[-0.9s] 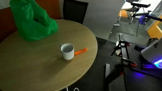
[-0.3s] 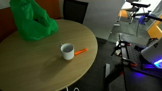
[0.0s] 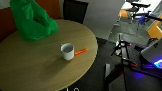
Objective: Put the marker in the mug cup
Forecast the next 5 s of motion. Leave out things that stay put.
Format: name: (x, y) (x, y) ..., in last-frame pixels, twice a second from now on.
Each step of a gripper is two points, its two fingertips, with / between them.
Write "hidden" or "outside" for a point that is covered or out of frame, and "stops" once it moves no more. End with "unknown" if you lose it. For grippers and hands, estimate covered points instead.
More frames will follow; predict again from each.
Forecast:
orange marker: (80, 52) (80, 52) (80, 52) (80, 52) (80, 52) (80, 52) (80, 52) (80, 52) (79, 49) (77, 45) (75, 41)
gripper: outside (98, 7)/(100, 11) (88, 27)/(94, 34) (86, 31)/(92, 38) (86, 37)/(92, 44) (80, 45)/(86, 53) (76, 48)/(81, 55) (75, 51)/(79, 55) (77, 53)/(78, 54) (75, 48)/(77, 49) (72, 42)/(73, 43)

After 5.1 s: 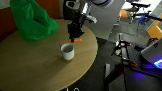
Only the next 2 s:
orange marker: (75, 41) (68, 41) (66, 45) (66, 51) (67, 53)
gripper: (71, 41)/(72, 42) (64, 40)/(66, 42) (61, 44)/(63, 46) (61, 49)/(64, 51) (61, 44)/(69, 50)

